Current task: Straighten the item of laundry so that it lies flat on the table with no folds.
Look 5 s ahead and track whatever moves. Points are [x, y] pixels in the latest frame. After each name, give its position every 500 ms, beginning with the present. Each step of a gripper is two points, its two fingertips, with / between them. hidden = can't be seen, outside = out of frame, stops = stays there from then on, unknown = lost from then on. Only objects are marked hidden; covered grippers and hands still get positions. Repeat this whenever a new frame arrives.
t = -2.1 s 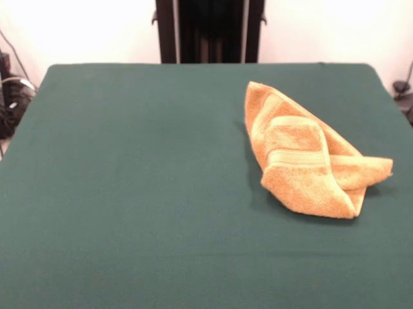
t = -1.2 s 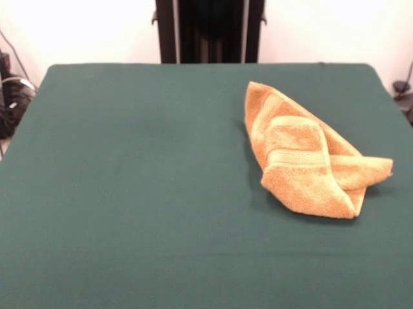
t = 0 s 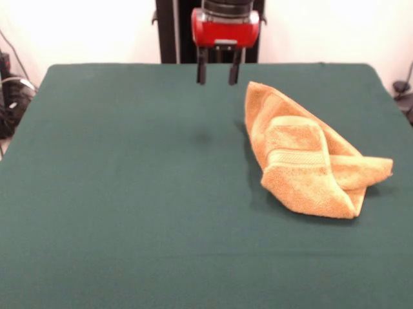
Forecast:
red and black robot gripper: [201, 83]/[233, 84] [196, 104]/[227, 104] [197, 115]/[228, 114] [211, 113]/[243, 110] [227, 104]/[261, 100] [261, 112]/[294, 107] [263, 119]/[295, 115] [186, 118]/[218, 116] [101, 102]/[133, 103] [39, 96]/[70, 99] [0, 103]/[24, 107]

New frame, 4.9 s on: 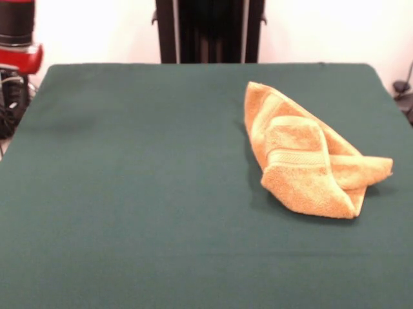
red and black robot gripper: [0, 103]/[24, 107] outside outside outside outside outside outside [0, 149]/[19, 149] [14, 149]/[43, 149] [48, 147]/[84, 147] [92, 145]/[127, 145]

